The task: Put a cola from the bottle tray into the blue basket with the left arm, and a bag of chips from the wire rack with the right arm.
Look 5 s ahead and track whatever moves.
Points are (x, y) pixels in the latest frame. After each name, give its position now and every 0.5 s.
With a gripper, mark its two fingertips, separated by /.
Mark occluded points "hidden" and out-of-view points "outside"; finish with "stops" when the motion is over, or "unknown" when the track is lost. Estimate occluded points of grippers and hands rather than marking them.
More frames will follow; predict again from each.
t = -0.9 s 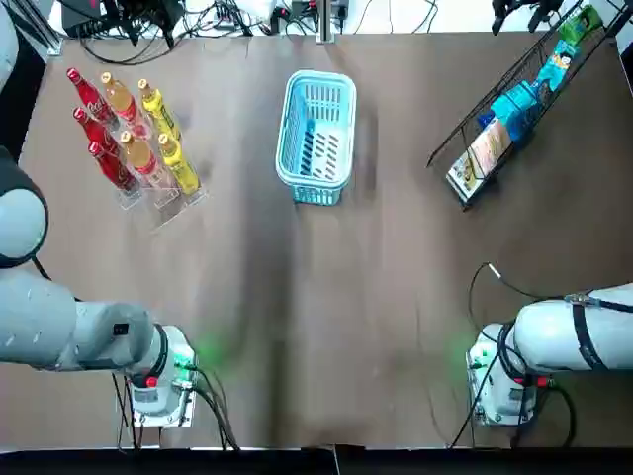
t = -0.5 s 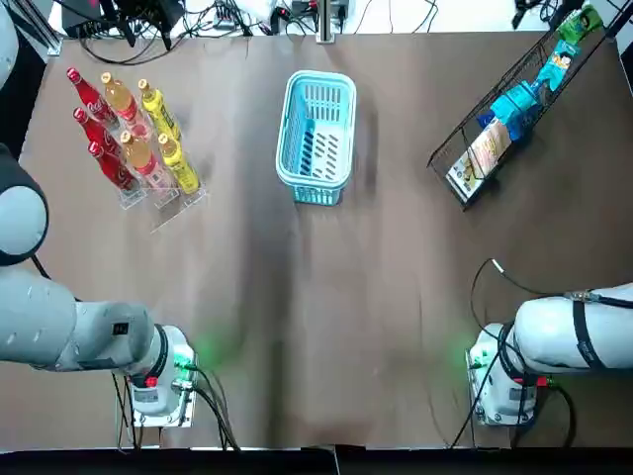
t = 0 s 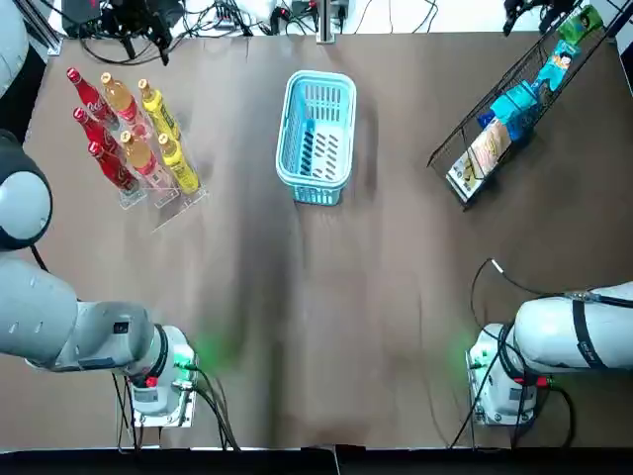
red cola bottle: (100, 136) (100, 136) (100, 136) (100, 136) (100, 136) (100, 136) (100, 136) (100, 136) (100, 136) (98, 135) (81, 118)
teal bag of chips: (557, 66) (557, 66) (557, 66) (559, 71) (561, 72) (561, 71) (563, 66) (562, 48) (541, 42) (495, 58) (438, 72)
left gripper: (133, 58)/(165, 64) (102, 73)/(131, 82) (81, 85)/(107, 94) (81, 105)/(104, 114) (81, 117)/(97, 124) (84, 121)/(94, 121) (84, 122)/(94, 120) (84, 122)/(94, 120) (83, 122)/(93, 120) (81, 122)/(91, 119) (59, 100)/(69, 97)
right gripper: (505, 36)/(542, 33) (519, 48)/(553, 45) (532, 68)/(562, 63) (541, 81)/(567, 74) (546, 80)/(563, 73) (549, 74)/(560, 70) (552, 68)/(560, 65) (549, 52)/(557, 49) (528, 43)/(536, 41) (481, 55)/(489, 53) (424, 66)/(432, 65)

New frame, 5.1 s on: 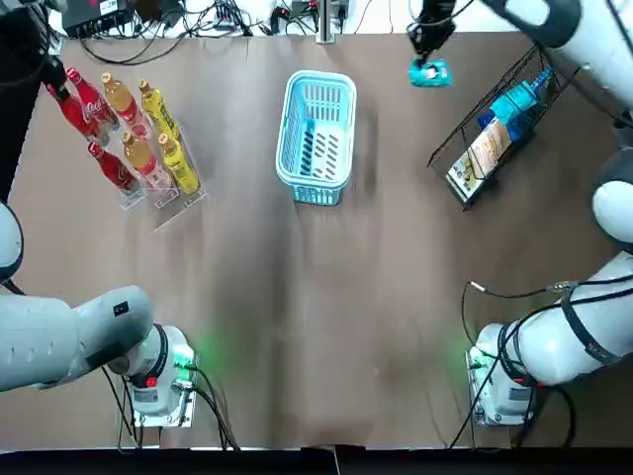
red cola bottle: (79, 116) (76, 86) (118, 75) (171, 81) (226, 90) (281, 97) (306, 133) (311, 152) (317, 159) stops
teal bag of chips: (430, 73) (368, 91) (336, 101) (324, 120) (315, 128) stops
left gripper: (55, 97)/(66, 94) (48, 62)/(61, 58) (94, 47)/(109, 44) (149, 54)/(165, 51) (210, 64)/(225, 61) (267, 75)/(281, 71) (295, 112)/(308, 108) (303, 135)/(317, 132) (306, 146)/(323, 141) (289, 134)/(317, 126) (233, 92)/(266, 90)
right gripper: (416, 67)/(424, 66) (355, 82)/(363, 81) (328, 94)/(337, 94) (320, 97)/(334, 97) (329, 80)/(345, 82) (391, 62)/(406, 60) (473, 25)/(492, 22) (486, 29)/(520, 24) (487, 44)/(521, 38) (488, 47)/(523, 41) (494, 38)/(530, 32)

